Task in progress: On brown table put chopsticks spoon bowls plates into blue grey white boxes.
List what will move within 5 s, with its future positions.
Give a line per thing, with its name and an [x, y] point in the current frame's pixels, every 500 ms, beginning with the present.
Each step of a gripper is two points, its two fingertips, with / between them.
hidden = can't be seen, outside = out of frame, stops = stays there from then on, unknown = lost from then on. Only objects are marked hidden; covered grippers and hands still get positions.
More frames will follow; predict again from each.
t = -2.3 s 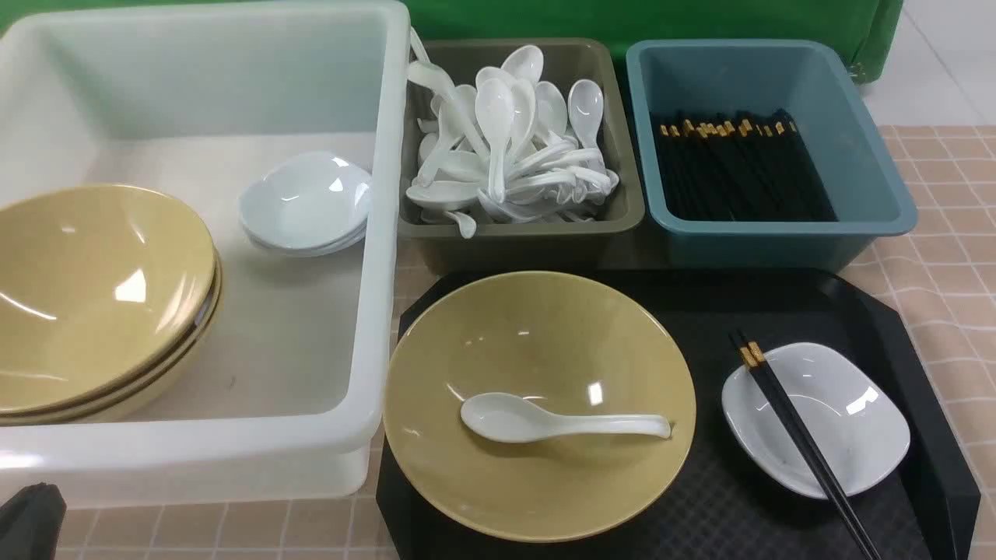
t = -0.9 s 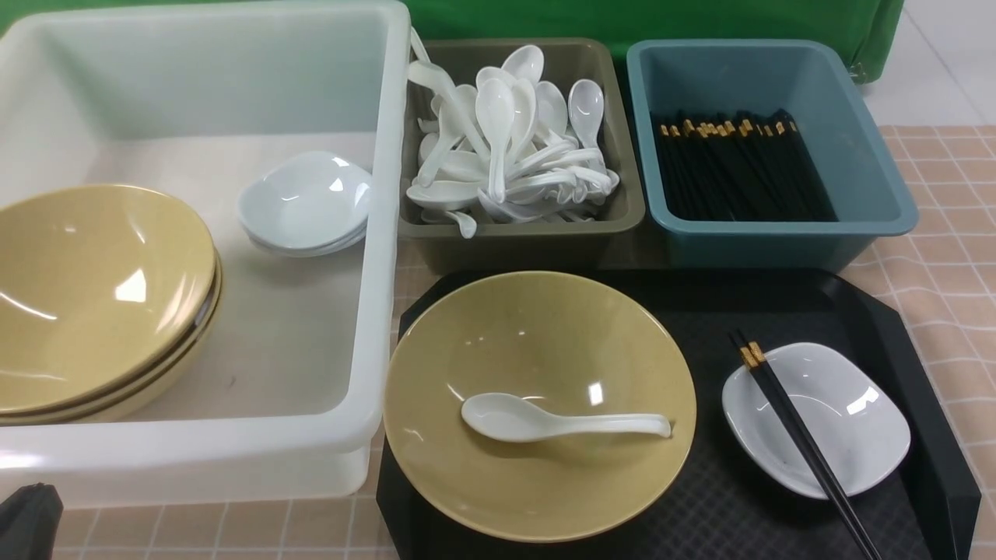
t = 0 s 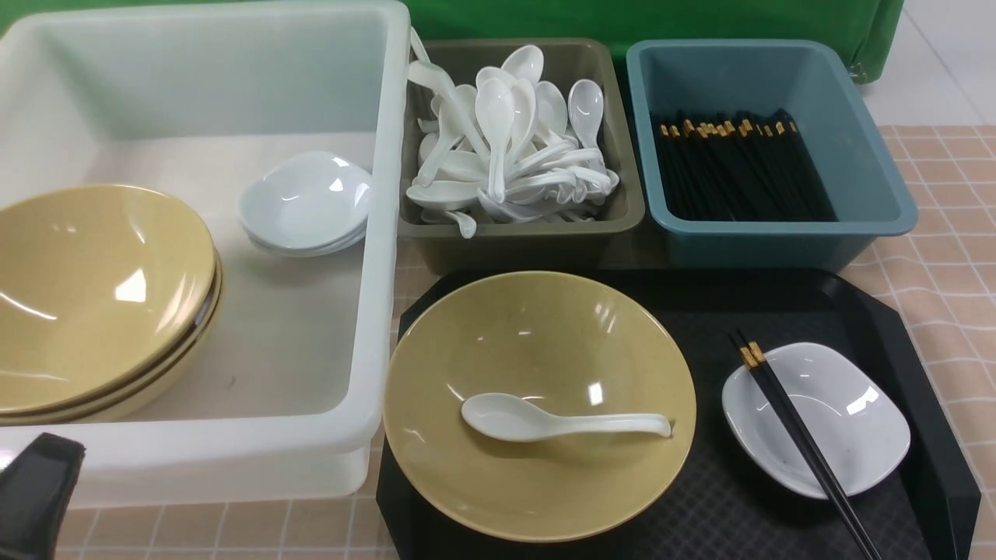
black chopsticks with gold bands: [808, 448] [808, 448] [808, 448] [808, 448] [808, 448] [818, 383] [787, 185] [751, 130] [744, 166] hidden hidden
white soup spoon: [557, 420] [557, 420] [557, 420] [557, 420] [557, 420] [557, 420] [557, 420] [557, 420] [557, 420] [557, 420] [538, 299]
robot's left gripper: [68, 454]/[68, 453] [77, 438]/[77, 438] [69, 320]/[69, 320] [325, 342]/[325, 342] [432, 349]/[432, 349] [431, 321]/[431, 322] [408, 189]/[408, 189] [432, 65]/[432, 65] [291, 255]/[291, 255] [249, 481]/[249, 481] [266, 470]/[267, 470]
robot's right gripper: outside outside outside [878, 398]/[886, 392] [763, 441]/[818, 410] [779, 428]/[796, 420] [737, 45]/[756, 40] [720, 44]/[754, 40] [663, 135]/[714, 104] [577, 461]/[578, 391] [587, 462]/[587, 432]

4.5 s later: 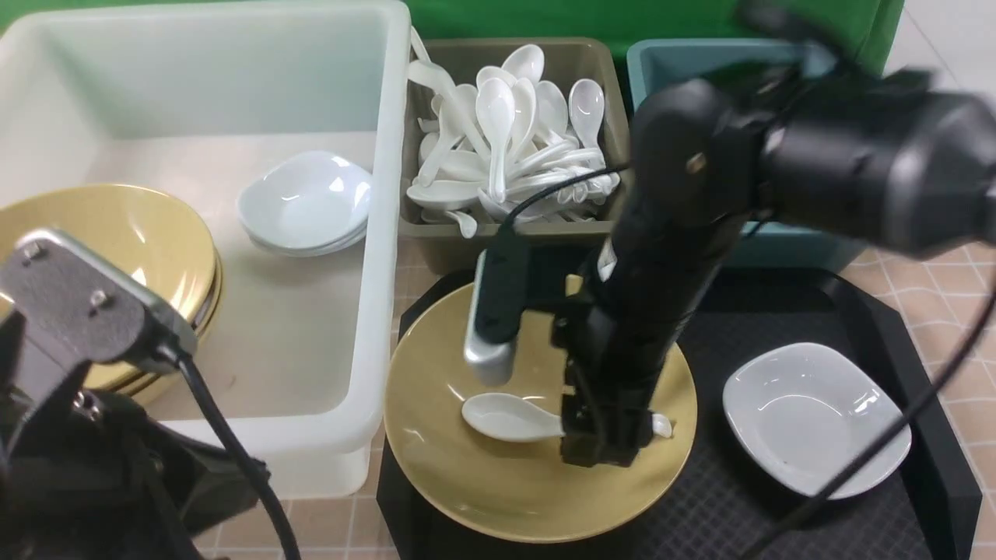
white soup spoon: [557, 420] [538, 299] [518, 178] [503, 115] [503, 152] hidden hidden hidden hidden [503, 152] [503, 152]
large yellow bowl: [538, 406] [538, 406] [538, 406] [538, 406] [538, 406] [538, 406] [538, 406] [558, 401] [535, 347] [251, 144] [72, 220]
robot's left gripper: [249, 481]/[249, 481] [266, 470]/[267, 470] [254, 317]/[254, 317] [309, 242]/[310, 242] [448, 176]/[449, 176] [476, 267]/[506, 289] [461, 274]/[496, 306] [471, 334]/[486, 348] [483, 253]/[484, 254] [75, 67]/[76, 66] outside
robot's right gripper: [577, 461]/[578, 391] [587, 462]/[587, 432] [513, 140]/[523, 125] [514, 95]/[562, 74] [640, 152]/[688, 112] [851, 380]/[878, 342] [885, 402]/[910, 365] [880, 393]/[905, 356] [876, 281]/[880, 276] [819, 148]/[822, 143] [771, 173]/[774, 168]

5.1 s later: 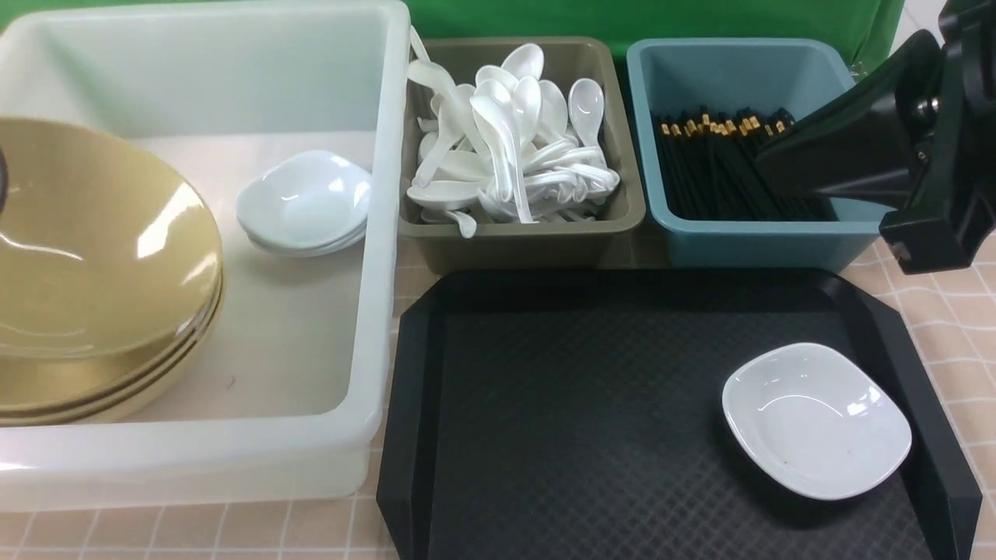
large yellow bowl: [56, 240] [53, 283] stops
small white dish: [815, 420] [815, 420] [815, 420] [815, 420] [815, 420] [727, 327] [355, 42] [253, 133] [294, 183] [298, 187] [302, 192]
robot's left gripper: outside outside [187, 73]/[267, 66] [641, 319]/[705, 349] [731, 386]/[789, 416] [689, 282]/[690, 283] outside [218, 120]/[219, 120] [230, 161]/[259, 162] outside [75, 214]/[75, 214]
robot's right gripper: [770, 174]/[774, 169] [770, 177]/[774, 171] [824, 221]/[829, 216] outside outside [991, 333]/outside [544, 210]/[550, 198] [444, 256]/[450, 244] [461, 259]/[467, 247] [551, 275]/[556, 262] [706, 331]/[713, 314]

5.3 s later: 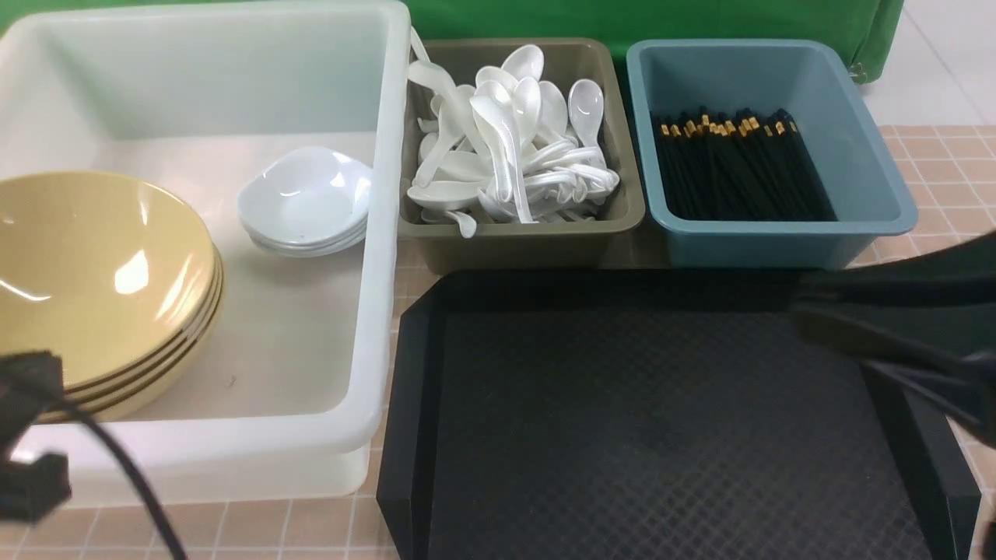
robot's left gripper: [48, 369]/[49, 369] [27, 411]/[27, 411] [36, 425]/[37, 425] [37, 425]/[38, 425] [37, 425]/[38, 425] [37, 425]/[38, 425] [38, 427]/[38, 427] [5, 419]/[5, 419] [74, 502]/[74, 502] stops
robot's right gripper: [799, 322]/[809, 301] [846, 316]/[857, 292] [846, 330]/[858, 305] outside outside outside stops

